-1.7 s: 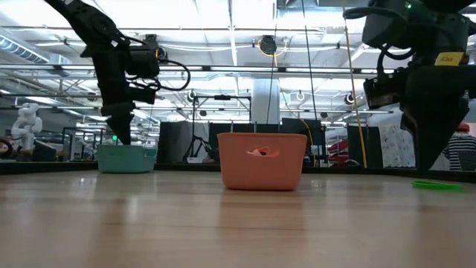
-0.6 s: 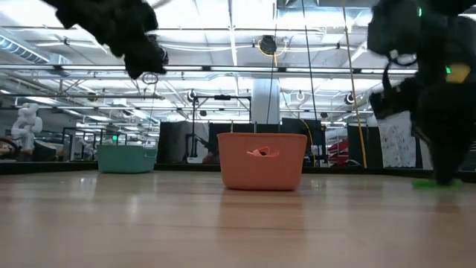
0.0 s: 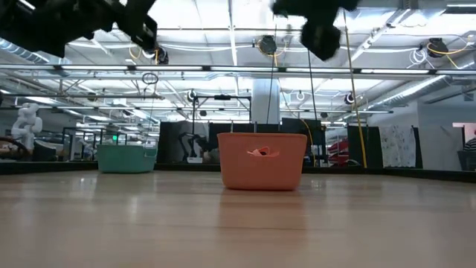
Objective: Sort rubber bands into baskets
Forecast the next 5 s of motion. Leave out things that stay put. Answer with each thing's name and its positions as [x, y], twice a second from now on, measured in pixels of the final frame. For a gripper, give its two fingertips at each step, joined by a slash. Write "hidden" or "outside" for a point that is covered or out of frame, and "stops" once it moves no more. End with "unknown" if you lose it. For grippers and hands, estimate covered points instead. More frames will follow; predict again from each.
green rubber band: hidden hidden hidden hidden hidden hidden [164, 24] [144, 99] hidden hidden hidden
robot's left gripper: outside outside outside outside outside outside outside [166, 95]/[166, 95] [137, 137]/[138, 137] [126, 142]/[132, 143] [127, 98]/[125, 85]
robot's right gripper: [279, 18]/[279, 18] outside outside outside outside outside outside [223, 78]/[228, 84] [224, 87]/[228, 93] [228, 88]/[231, 94] [229, 81]/[232, 89]

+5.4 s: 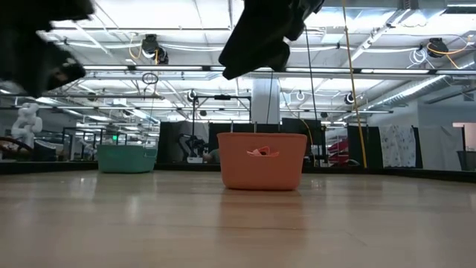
green rubber band: hidden hidden hidden [100, 119] [129, 126] [135, 140] hidden hidden hidden hidden hidden
robot's left gripper: [44, 97]/[18, 79] outside outside [96, 99]/[96, 99] [136, 110]/[136, 110] [133, 126]/[133, 126] [132, 136]/[134, 138] [124, 132]/[128, 134] [152, 76]/[152, 68] [157, 67]/[154, 59] [154, 77]/[151, 71]
robot's right gripper: [223, 65]/[226, 77] [219, 60]/[222, 73] [219, 61]/[222, 73] [220, 63]/[221, 73] [220, 74]/[219, 80] [229, 92]/[229, 96] [231, 93]/[231, 98] [247, 80]/[247, 85] [278, 33]/[277, 41] [311, 70]/[310, 79] [329, 100]/[329, 106]

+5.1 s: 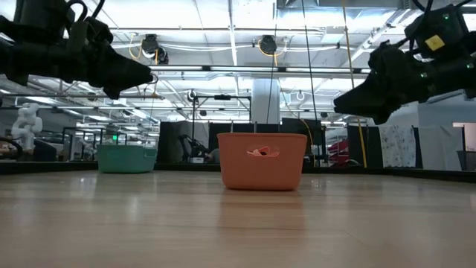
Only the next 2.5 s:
robot's right gripper: [332, 103]/[332, 109] [357, 107]/[354, 113] [361, 106]/[360, 112] stops

